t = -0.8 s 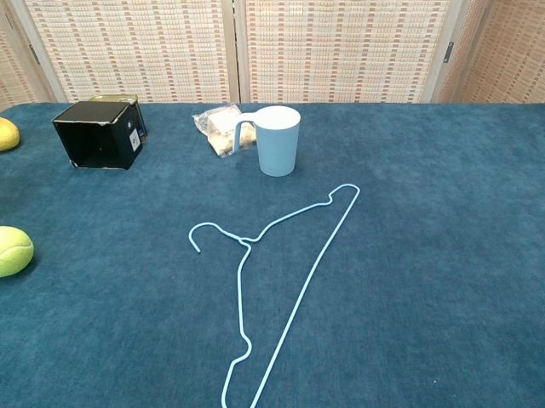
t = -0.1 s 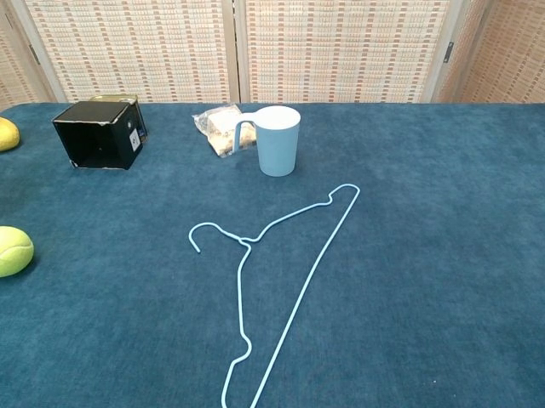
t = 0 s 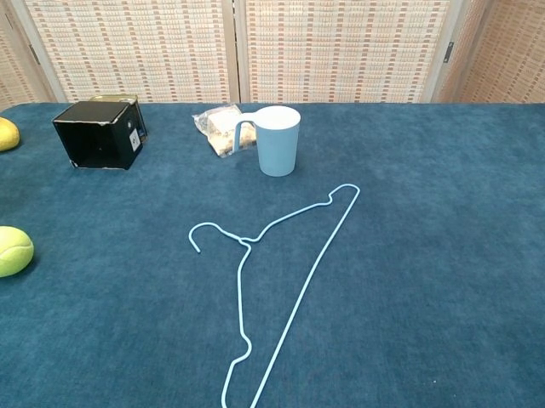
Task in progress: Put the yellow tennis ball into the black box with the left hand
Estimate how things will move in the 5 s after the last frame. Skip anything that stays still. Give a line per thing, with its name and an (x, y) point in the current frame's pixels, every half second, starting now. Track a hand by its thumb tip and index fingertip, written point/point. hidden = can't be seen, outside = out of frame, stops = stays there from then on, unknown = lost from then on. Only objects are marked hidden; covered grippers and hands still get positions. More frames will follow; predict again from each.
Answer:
yellow tennis ball: (8, 251) (8, 251) (8, 251) (8, 251) (10, 248) (30, 233) (62, 213) (88, 197) (100, 191) (107, 170) (106, 149)
left robot hand: outside outside outside outside outside (35, 265)/(18, 268) (63, 241)/(45, 247) (84, 222)/(68, 227) (100, 210)/(83, 212) (116, 200)/(100, 202) (123, 181)/(119, 152)

